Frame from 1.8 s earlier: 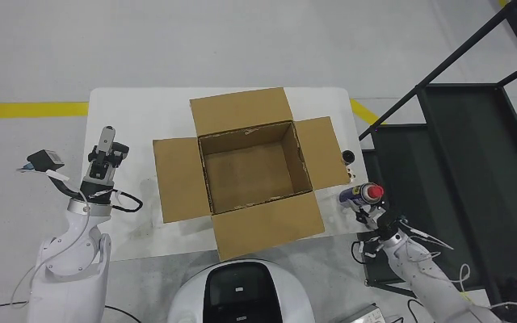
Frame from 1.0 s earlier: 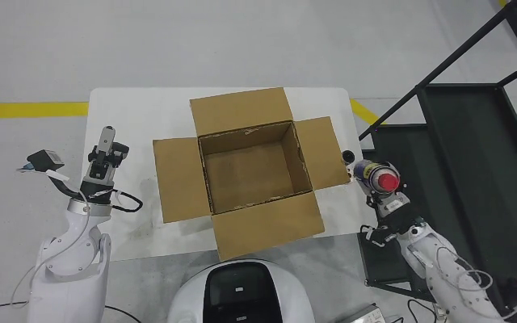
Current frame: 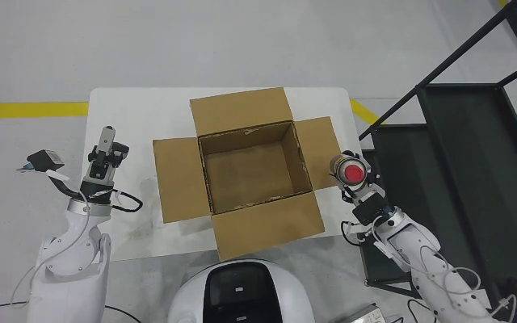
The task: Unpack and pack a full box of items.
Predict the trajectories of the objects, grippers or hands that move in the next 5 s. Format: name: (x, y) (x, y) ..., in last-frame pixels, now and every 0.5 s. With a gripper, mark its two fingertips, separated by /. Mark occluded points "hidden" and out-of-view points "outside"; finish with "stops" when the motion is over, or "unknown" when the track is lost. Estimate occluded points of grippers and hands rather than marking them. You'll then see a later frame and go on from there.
spray can with red cap: (348, 170) (295, 164) (279, 160) (264, 165) (253, 171) (246, 182) (242, 196) stops
robot's left gripper: (119, 139)/(111, 130) (119, 139)/(111, 130) (119, 139)/(111, 130) (119, 139)/(111, 130) (119, 139)/(111, 130) (119, 139)/(111, 130) (119, 139)/(111, 130) (119, 139)/(111, 130) (119, 139)/(111, 130) (119, 139)/(111, 130) (123, 150)/(125, 139)
robot's right gripper: (327, 174)/(348, 157) (284, 171)/(296, 148) (270, 167)/(278, 145) (270, 172)/(275, 149) (263, 183)/(257, 162) (262, 197)/(252, 158) (255, 191)/(259, 136) (308, 174)/(332, 129) (309, 176)/(334, 132) (338, 154)/(368, 124) (357, 149)/(387, 130)

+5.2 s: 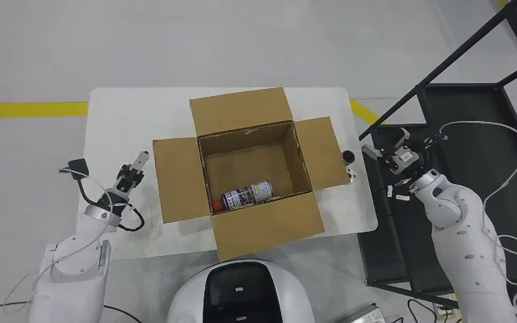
spray can with red cap: (242, 196) (242, 196) (242, 196) (234, 195) (225, 193) stops
cardboard box: (254, 168) (254, 168) (254, 168) (244, 166) (235, 165) stops
robot's left gripper: (137, 165)/(146, 153) (160, 172)/(165, 158) (168, 163)/(168, 163) (145, 156)/(145, 156) (109, 151)/(86, 131) (70, 138)/(20, 120) stops
robot's right gripper: (361, 149)/(391, 130) (365, 151)/(395, 132) (360, 154)/(390, 134) (352, 158)/(381, 137) (343, 161)/(372, 138) (340, 165)/(370, 140) (340, 165)/(370, 140) (340, 165)/(370, 140) (338, 176)/(367, 152) (336, 180)/(364, 159) (335, 184)/(363, 164)

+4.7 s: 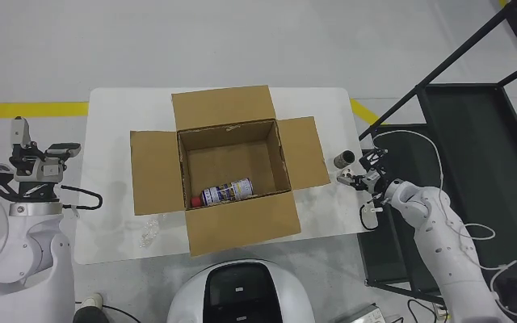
round metal flange: (347, 175) (347, 175) (347, 175) (347, 175) (349, 173) (361, 165) (347, 154) (340, 151) (327, 147) (306, 138) (297, 136)
robot's right gripper: (336, 180)/(364, 159) (332, 186)/(359, 166) (331, 186)/(357, 169) (331, 184)/(356, 169) (339, 175)/(348, 170) (351, 165)/(361, 159) (338, 157)/(348, 147) (326, 156)/(336, 144) (321, 154)/(331, 142) (290, 145)/(298, 130) (289, 145)/(298, 131)

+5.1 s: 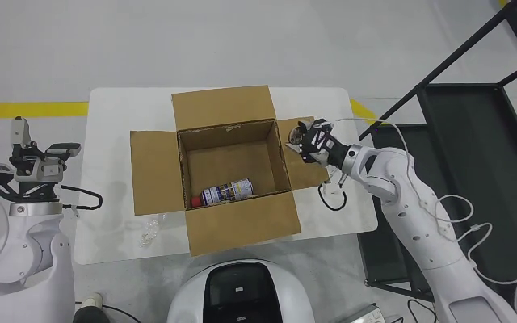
round metal flange: (296, 136) (263, 132) (258, 136) (245, 154) (245, 162) (241, 166) (237, 170) stops
robot's right gripper: (285, 145)/(293, 131) (253, 144)/(257, 127) (249, 148)/(253, 132) (238, 164)/(239, 150) (242, 171)/(244, 158) (235, 179)/(239, 155) (236, 178)/(238, 135) (270, 179)/(283, 131) (277, 180)/(295, 133) (303, 159)/(329, 123) (337, 162)/(366, 141)

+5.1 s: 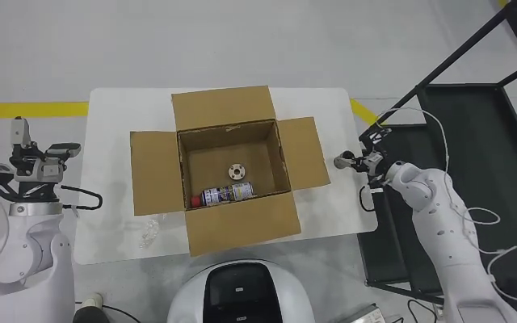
hollow metal cylinder: (344, 159) (344, 159) (344, 159) (346, 146) (334, 128) (315, 127) (293, 135) (260, 149) (257, 155) (255, 159) (253, 163)
robot's right gripper: (337, 161)/(366, 142) (333, 164)/(361, 152) (330, 164)/(355, 155) (337, 147)/(346, 143) (328, 126)/(338, 117) (308, 134)/(317, 122) (279, 144)/(285, 129) (255, 159)/(258, 145) (253, 163)/(257, 149) (248, 170)/(251, 159) (244, 173)/(251, 148)

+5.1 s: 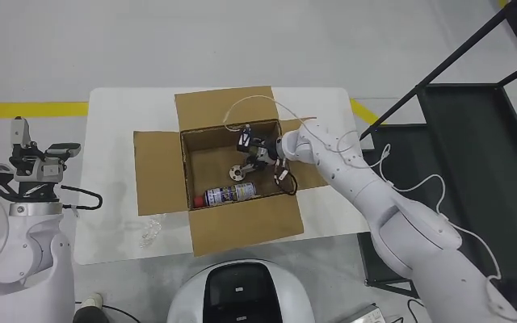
robot's left gripper: (70, 138)/(20, 120) (70, 138)/(20, 120) (85, 144)/(46, 125) (121, 165)/(90, 147) (121, 166)/(90, 147) (134, 165)/(128, 147) (153, 155)/(134, 141) (186, 162)/(179, 150) (195, 165)/(199, 160) (194, 165)/(195, 157) (200, 154)/(209, 144)
robot's right gripper: (242, 174)/(250, 142) (241, 189)/(239, 143) (269, 176)/(279, 139) (275, 172)/(285, 138) (282, 163)/(292, 139) (333, 131)/(338, 135) (334, 136)/(339, 148) (324, 146)/(314, 159) (284, 156)/(280, 163) (284, 151)/(279, 158) (256, 165)/(261, 170)

